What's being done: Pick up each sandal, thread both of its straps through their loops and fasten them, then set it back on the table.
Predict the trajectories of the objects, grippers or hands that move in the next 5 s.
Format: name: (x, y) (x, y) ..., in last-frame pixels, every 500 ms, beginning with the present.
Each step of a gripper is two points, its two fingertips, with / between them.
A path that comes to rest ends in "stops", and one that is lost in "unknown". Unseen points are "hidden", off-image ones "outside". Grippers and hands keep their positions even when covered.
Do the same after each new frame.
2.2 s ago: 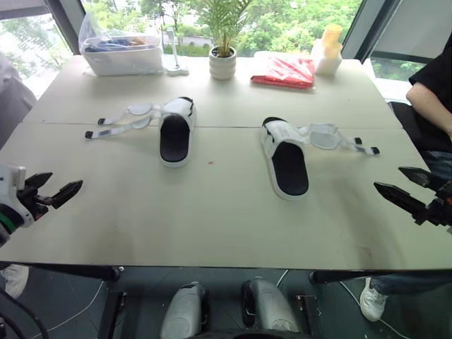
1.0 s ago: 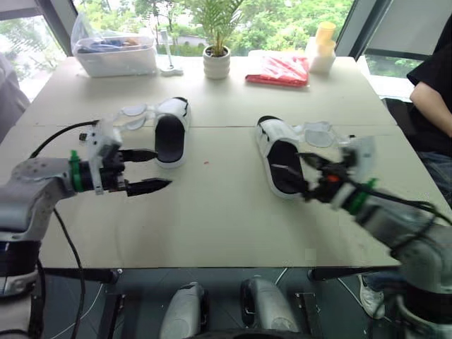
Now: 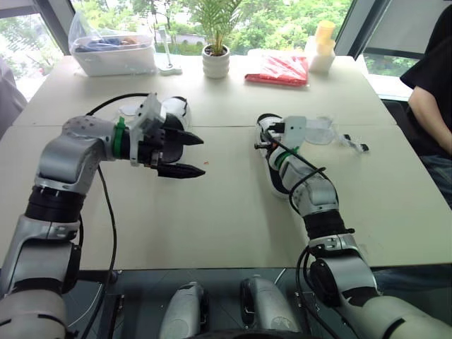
white sandal with black insole: (287, 151) (276, 176) (269, 198) (270, 201) (269, 205) stops
left gripper: (204, 142)/(206, 172) (206, 149)/(204, 180) (213, 169)/(206, 203) (219, 169)/(214, 199) (222, 180)/(218, 194) (219, 179)/(212, 195) (211, 172)/(199, 205) (213, 181)/(201, 214) (218, 192)/(210, 219) (218, 210)/(217, 215) (228, 209)/(227, 214)
right gripper: (263, 134)/(270, 128) (250, 183)/(256, 177) (255, 227)/(262, 212) (267, 242)/(279, 205) (270, 235)/(280, 201) (261, 230)/(272, 204) (247, 231)/(258, 217) (252, 241)/(260, 223) (263, 248)/(271, 216) (286, 215)/(289, 189) (270, 142)/(276, 147)

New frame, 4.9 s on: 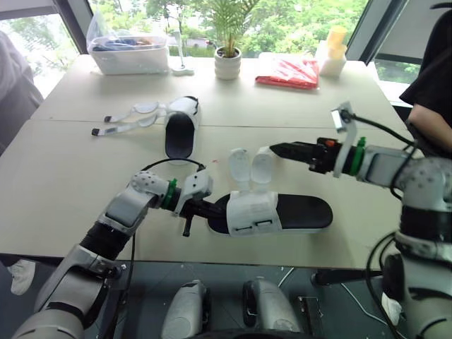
right gripper: (269, 148)/(273, 147) (269, 135)/(278, 148) (267, 138)/(272, 145) (264, 137)/(268, 140) (255, 140)/(260, 143) (249, 139)/(254, 141) (252, 121)/(255, 123) (251, 186)/(254, 189) (264, 176)/(272, 191) (273, 175)/(284, 193) (258, 206)/(275, 194)

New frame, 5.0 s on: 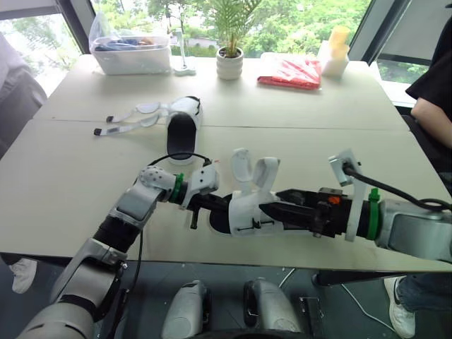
white sandal with black insole: (268, 207) (269, 208) (268, 208) (268, 208) (268, 208) (270, 211) (273, 215) (274, 216) (275, 216) (276, 217) (278, 211)
right gripper: (258, 206)/(275, 194) (245, 197)/(248, 195) (246, 197)/(249, 196) (245, 189)/(249, 188) (246, 197)/(250, 195) (248, 205)/(251, 203) (249, 213)/(253, 210) (254, 230)/(258, 220) (260, 246)/(266, 230) (267, 258)/(279, 238) (263, 242)/(269, 237)

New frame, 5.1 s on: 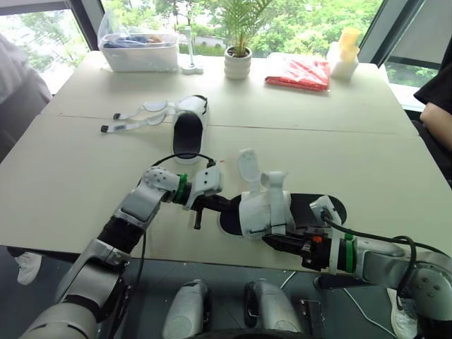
white sandal with black insole: (278, 210) (279, 213) (284, 211) (283, 203) (278, 194) (278, 194) (278, 193) (269, 182) (265, 181) stops
right gripper: (262, 238)/(266, 237) (272, 279)/(276, 276) (280, 257)/(284, 255) (280, 213)/(284, 211) (275, 189)/(279, 188) (267, 179)/(270, 176) (259, 168)/(261, 165) (257, 147)/(260, 145) (251, 153)/(254, 151) (245, 164)/(248, 161) (249, 160)/(251, 157)

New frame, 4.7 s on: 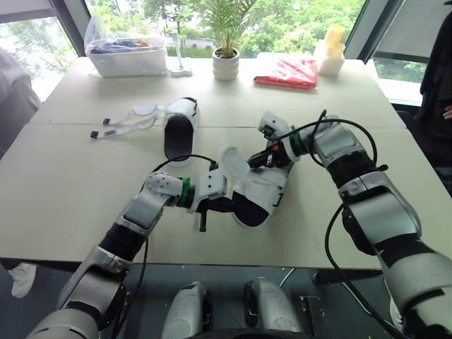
white sandal with black insole: (264, 182) (264, 182) (264, 182) (262, 183) (265, 183) (278, 176) (277, 187) (276, 199) (274, 208) (272, 207) (270, 206)
left gripper: (237, 205)/(236, 210) (238, 206)/(237, 210) (239, 205)/(237, 210) (228, 178)/(227, 214) (225, 172)/(224, 208) (225, 168)/(227, 199) (229, 179)/(230, 200) (233, 190)/(233, 202) (236, 198)/(235, 203) (233, 198)/(232, 203) (232, 198)/(230, 203)
right gripper: (246, 165)/(249, 161) (250, 157)/(253, 155) (240, 160)/(243, 157) (284, 166)/(289, 154) (267, 184)/(272, 180) (269, 169)/(275, 168) (271, 161)/(277, 159) (272, 153)/(280, 151) (269, 147)/(278, 145) (247, 146)/(256, 148) (237, 140)/(245, 144)

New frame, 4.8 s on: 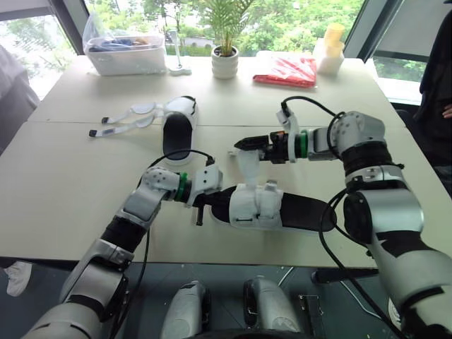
right gripper: (234, 145)/(242, 150) (243, 133)/(249, 136) (249, 133)/(253, 134) (244, 176)/(247, 179) (242, 189)/(246, 192) (253, 189)/(261, 197) (265, 189)/(276, 202) (267, 197)/(276, 191) (248, 215)/(259, 189) (238, 199)/(243, 193) (237, 195)/(240, 193)

